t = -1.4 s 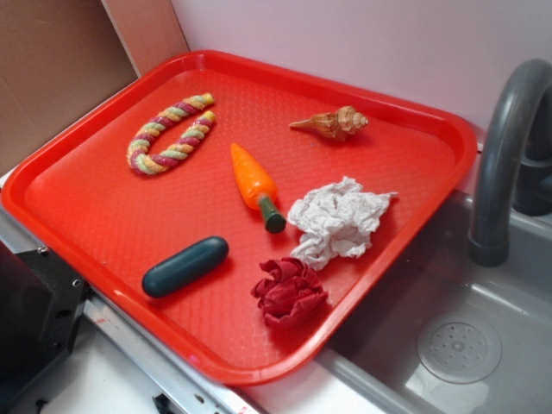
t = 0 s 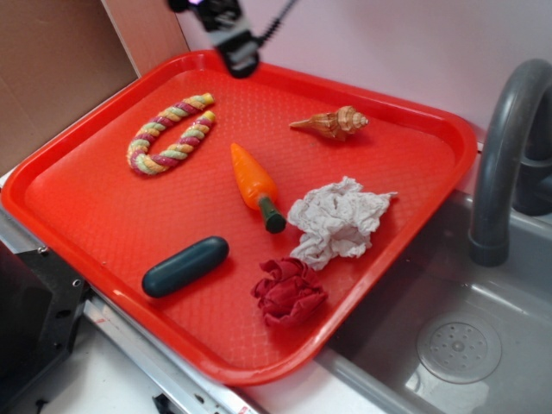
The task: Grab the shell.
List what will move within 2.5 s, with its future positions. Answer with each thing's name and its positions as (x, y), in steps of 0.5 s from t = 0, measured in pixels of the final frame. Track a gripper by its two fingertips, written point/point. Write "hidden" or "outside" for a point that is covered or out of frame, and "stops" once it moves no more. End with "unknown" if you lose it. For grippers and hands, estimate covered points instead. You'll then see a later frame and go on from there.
brown spiral seashell: (334, 124) (334, 124) (334, 124) (337, 122) (311, 115) (254, 103)
orange toy carrot: (257, 186) (257, 186) (257, 186) (257, 186) (250, 190) (236, 197)
robot's right gripper: (222, 19)/(249, 61) (298, 55)/(318, 102) (330, 100)/(340, 147) (334, 116)/(339, 153) (334, 120)/(340, 147) (219, 90)/(240, 113)

